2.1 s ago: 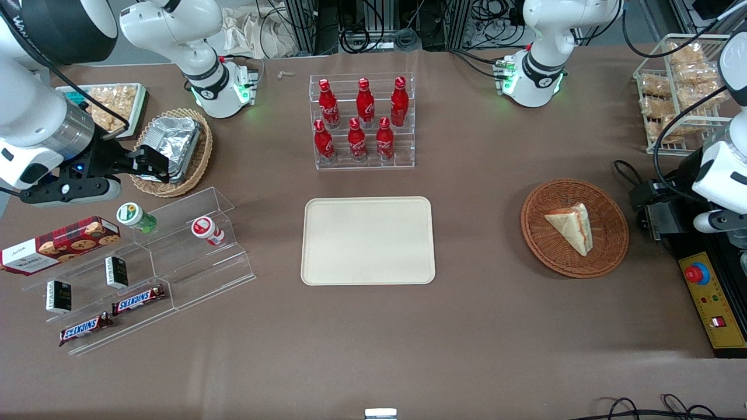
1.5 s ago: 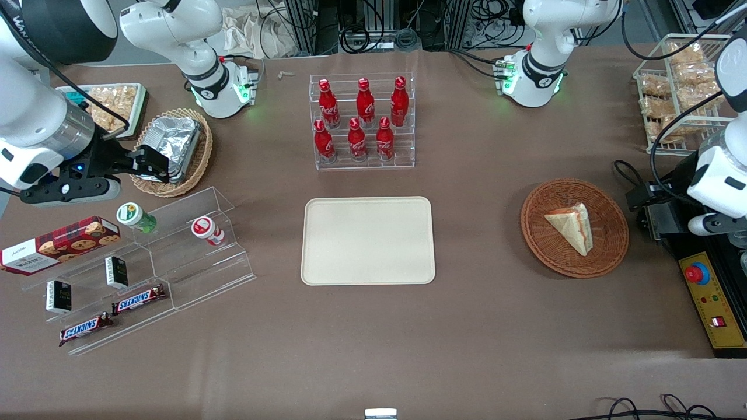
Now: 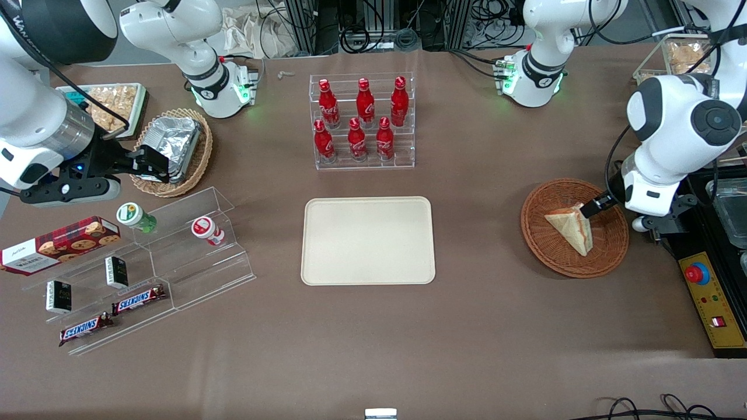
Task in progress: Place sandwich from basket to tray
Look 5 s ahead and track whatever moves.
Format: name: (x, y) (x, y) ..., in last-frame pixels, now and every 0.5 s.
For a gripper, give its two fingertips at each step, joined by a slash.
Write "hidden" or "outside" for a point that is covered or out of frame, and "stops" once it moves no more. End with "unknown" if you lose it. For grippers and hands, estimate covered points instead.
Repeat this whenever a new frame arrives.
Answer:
gripper: (585, 216)/(614, 200) (572, 226)/(598, 210) (577, 231)/(600, 214) (573, 233)/(594, 215) (564, 233)/(585, 216) (562, 231)/(583, 215) (564, 229)/(586, 213) (565, 227)/(588, 212) (565, 227)/(587, 212) (563, 229)/(583, 215) (566, 228)/(574, 223)

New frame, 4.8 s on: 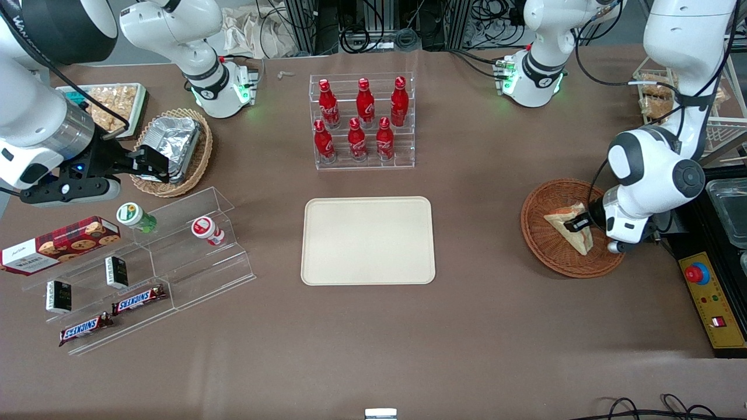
triangular sandwich: (573, 226) (581, 224) (589, 222) (539, 217) (472, 217) (437, 226) (409, 231) (403, 236) (397, 238) stops
gripper: (566, 228)/(576, 221) (567, 229)/(574, 226) (584, 218)/(590, 216) (537, 210)/(545, 208) (464, 204)/(472, 203) (429, 219)/(436, 219) (404, 219)/(411, 220) (401, 227)/(407, 228) (393, 228)/(398, 229) (389, 231)/(408, 234) (383, 230)/(414, 235)

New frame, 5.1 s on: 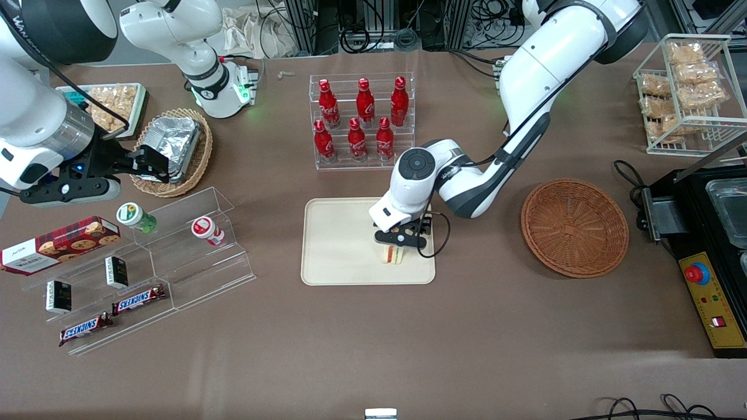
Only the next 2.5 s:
gripper: (383, 231)/(414, 236) (394, 234)/(427, 236) (452, 234)/(491, 227) (480, 223)/(521, 216) (544, 212)/(589, 211) (620, 190)/(671, 189)

